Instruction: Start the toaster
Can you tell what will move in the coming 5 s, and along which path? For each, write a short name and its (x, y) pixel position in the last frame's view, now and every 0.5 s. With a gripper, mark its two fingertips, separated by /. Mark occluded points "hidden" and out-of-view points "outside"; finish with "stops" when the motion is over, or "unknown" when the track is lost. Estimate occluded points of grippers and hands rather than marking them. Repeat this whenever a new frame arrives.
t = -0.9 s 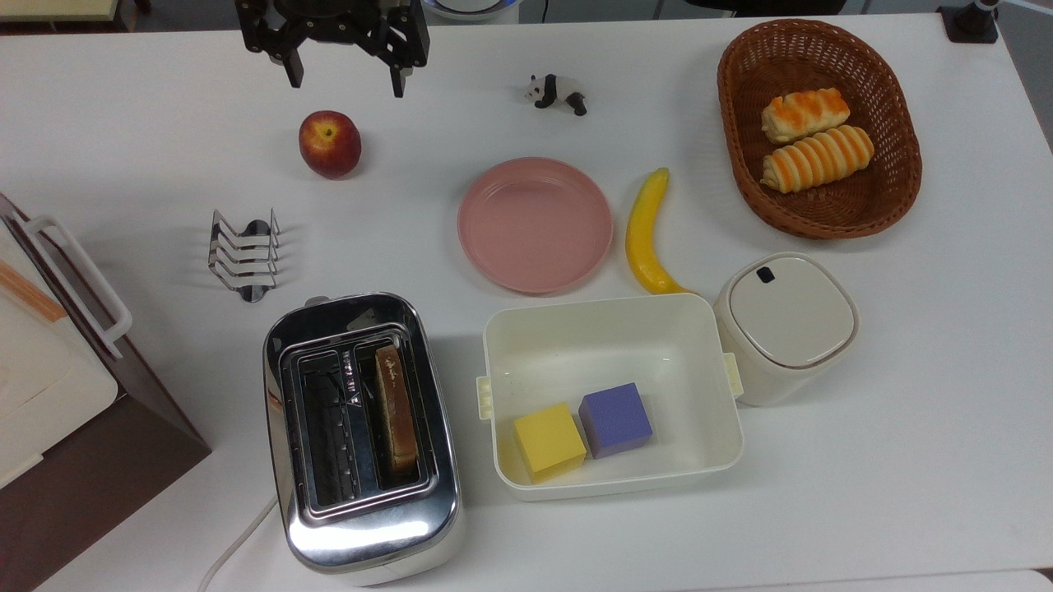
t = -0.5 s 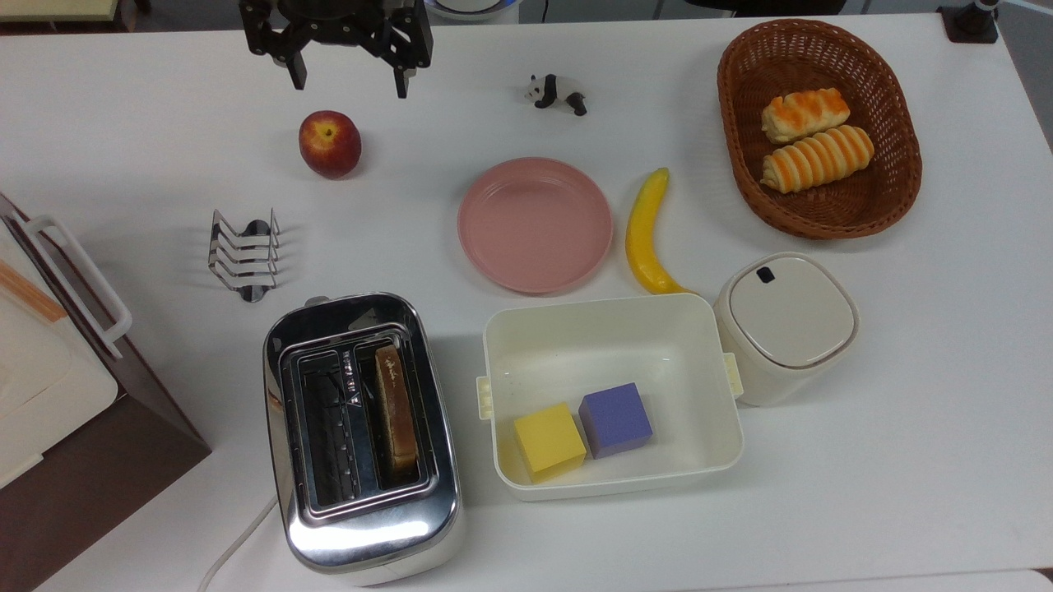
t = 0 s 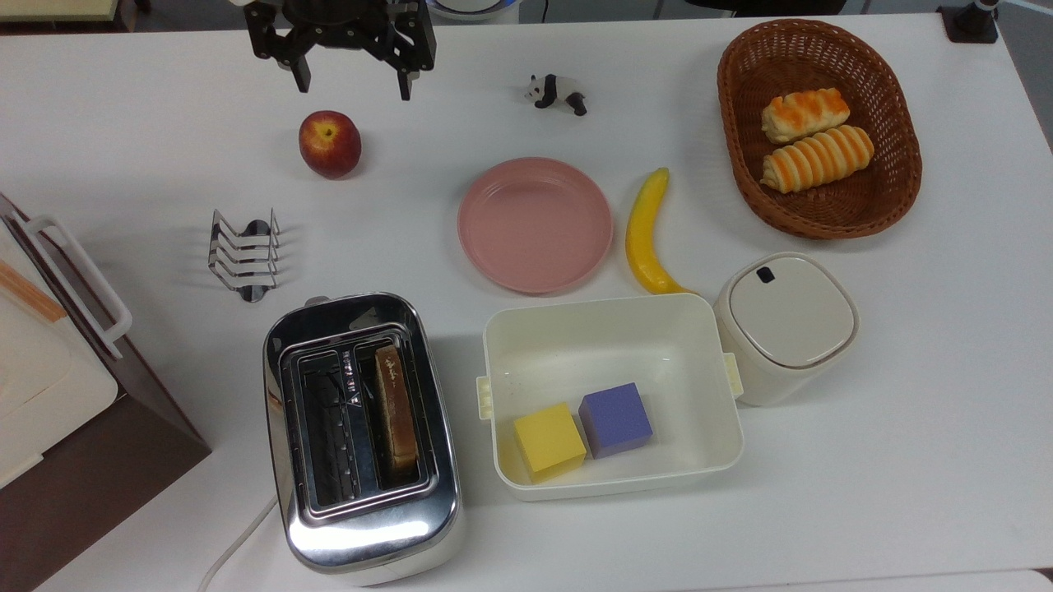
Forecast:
gripper: (311, 89)/(402, 95) (332, 103)/(423, 107) (348, 115)/(438, 118) (336, 122)/(426, 126) (341, 178)/(384, 180) (317, 252)/(318, 252) (309, 308)/(309, 308) (315, 323)/(316, 323) (319, 331)/(319, 331) (294, 298)/(295, 298) (290, 168)/(318, 169)

